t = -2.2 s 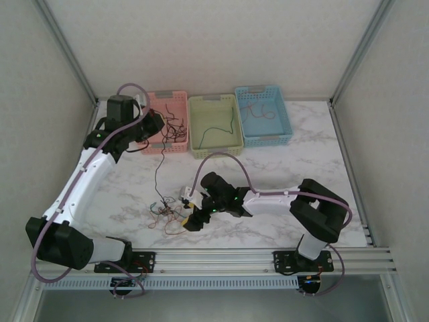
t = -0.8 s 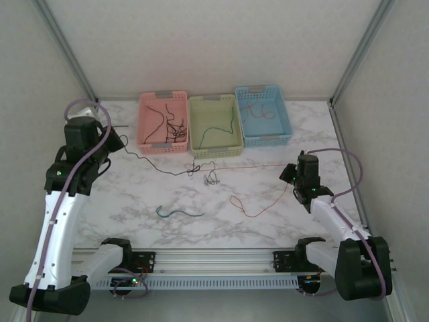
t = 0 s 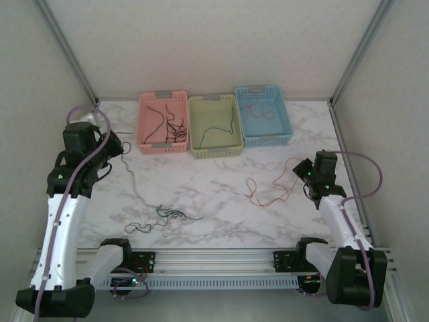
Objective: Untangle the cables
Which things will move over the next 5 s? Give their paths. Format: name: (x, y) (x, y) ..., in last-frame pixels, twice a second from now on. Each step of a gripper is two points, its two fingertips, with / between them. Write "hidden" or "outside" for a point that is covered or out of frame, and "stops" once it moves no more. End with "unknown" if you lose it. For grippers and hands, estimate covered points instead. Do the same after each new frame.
red cable: (276, 188) (281, 116) (276, 92) (266, 115) stops
black cable: (135, 178) (147, 186) (152, 191) (151, 192) (156, 180) (162, 159) (168, 138) (166, 131) (162, 127) (159, 125) (157, 127)
robot's left gripper: (111, 136)/(111, 136) (133, 144)/(133, 144) (136, 145)/(136, 145) (138, 146)/(138, 146) (144, 145)/(144, 145) (159, 140)/(159, 140) (153, 104)/(153, 104) (144, 67)/(144, 67) (146, 62)/(146, 62) (162, 104)/(162, 104) (159, 110)/(170, 107)
robot's right gripper: (302, 165)/(302, 165) (309, 69)/(309, 69) (293, 50)/(293, 50) (275, 79)/(278, 81) (261, 95)/(273, 101) (209, 156)/(219, 152) (211, 164)/(222, 158) (223, 167)/(235, 161) (226, 167)/(239, 162) stops

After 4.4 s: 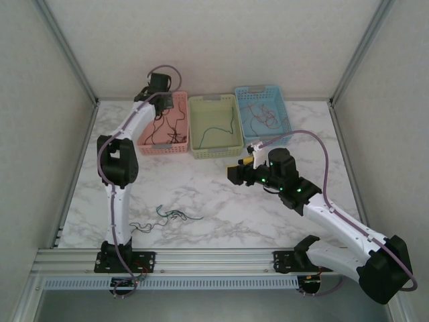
thin black cable: (153, 223) (153, 223) (153, 223) (154, 223) (156, 222) (157, 221) (179, 210) (204, 199) (213, 194) stops
green cable: (178, 212) (178, 212) (178, 212) (180, 211) (182, 210) (185, 208) (199, 199) (211, 194) (214, 193) stops
robot's left gripper: (161, 99)/(161, 99) (161, 110)/(168, 109) (156, 99)/(170, 95) (128, 112)/(146, 106) (112, 157)/(132, 150) (111, 160)/(131, 152) (134, 166)/(151, 158) (159, 170)/(176, 165) (188, 178)/(203, 176) (207, 169)/(219, 169) (208, 178)/(216, 179)
robot's right gripper: (226, 167)/(239, 161) (227, 168)/(239, 162) (226, 168)/(239, 162) (202, 188)/(212, 182) (173, 221)/(181, 208) (181, 212)/(181, 212) (224, 183)/(224, 183) (222, 189)/(232, 185) (232, 182)/(241, 180) (237, 180)/(245, 180) (239, 180)/(248, 180)

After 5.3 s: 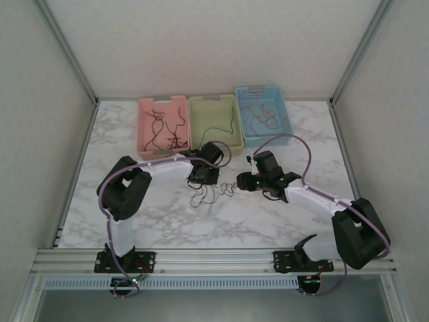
thin black cable: (213, 193) (216, 191) (209, 186) (209, 188) (210, 190) (221, 186) (227, 199) (226, 199) (222, 183) (213, 166) (183, 148)
green cable: (212, 185) (208, 175) (208, 170) (208, 168) (208, 163) (210, 136) (213, 116) (215, 116) (214, 119) stops
robot's left gripper: (212, 177)/(212, 177) (204, 152)/(205, 152) (204, 140)/(204, 140) (205, 140)/(205, 140) (204, 142)/(204, 142) (190, 111)/(191, 111) (205, 85)/(205, 85) (203, 100)/(211, 99) (198, 98)/(211, 95) (150, 124)/(168, 119) (117, 161)/(137, 155)
robot's right gripper: (240, 180)/(248, 180) (241, 180)/(250, 179) (235, 182)/(245, 180) (214, 189)/(225, 179) (213, 177)/(213, 177) (232, 188)/(232, 188) (233, 190)/(233, 190) (233, 191)/(233, 191) (233, 191)/(233, 191) (215, 145)/(215, 145) (171, 106)/(171, 106)

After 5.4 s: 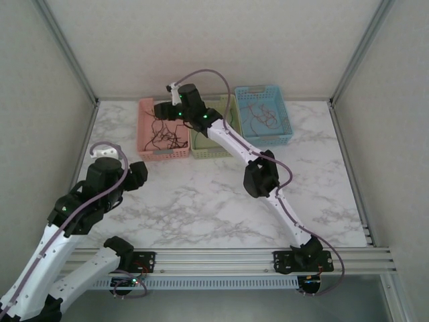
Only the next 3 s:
robot's left gripper: (116, 169)/(137, 163) (118, 163)/(141, 154) (113, 159)/(139, 149) (108, 170)/(132, 163) (116, 157)/(138, 152) (120, 155)/(143, 151) (121, 155)/(144, 151)
robot's right gripper: (155, 107)/(166, 105) (184, 115)/(198, 110) (265, 143)/(283, 143) (301, 166)/(317, 172) (302, 161)/(316, 166) (286, 156)/(308, 160) (286, 156)/(308, 160)

